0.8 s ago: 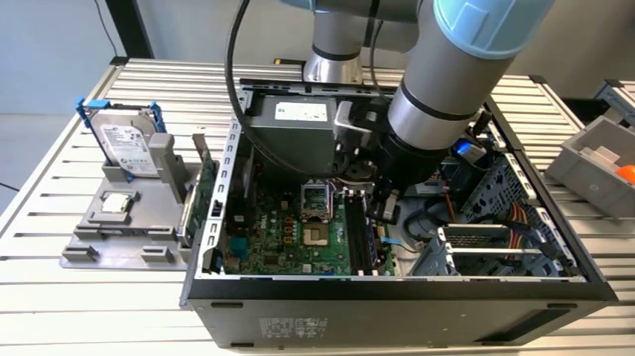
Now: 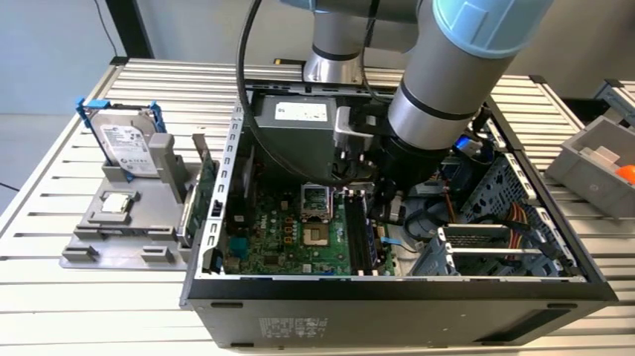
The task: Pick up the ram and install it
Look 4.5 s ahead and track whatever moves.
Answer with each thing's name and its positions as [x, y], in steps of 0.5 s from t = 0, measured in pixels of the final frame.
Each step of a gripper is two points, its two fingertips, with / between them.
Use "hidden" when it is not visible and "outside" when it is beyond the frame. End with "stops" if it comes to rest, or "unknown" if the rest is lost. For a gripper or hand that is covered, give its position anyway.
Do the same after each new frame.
gripper: [373, 215]/[373, 215] [374, 216]/[374, 216] [375, 216]/[375, 216] [375, 216]/[375, 216] [374, 219]/[374, 219] [373, 223]/[373, 223] [372, 226]/[372, 226] [371, 229]/[371, 229] [373, 223]/[373, 223] [376, 216]/[376, 216]

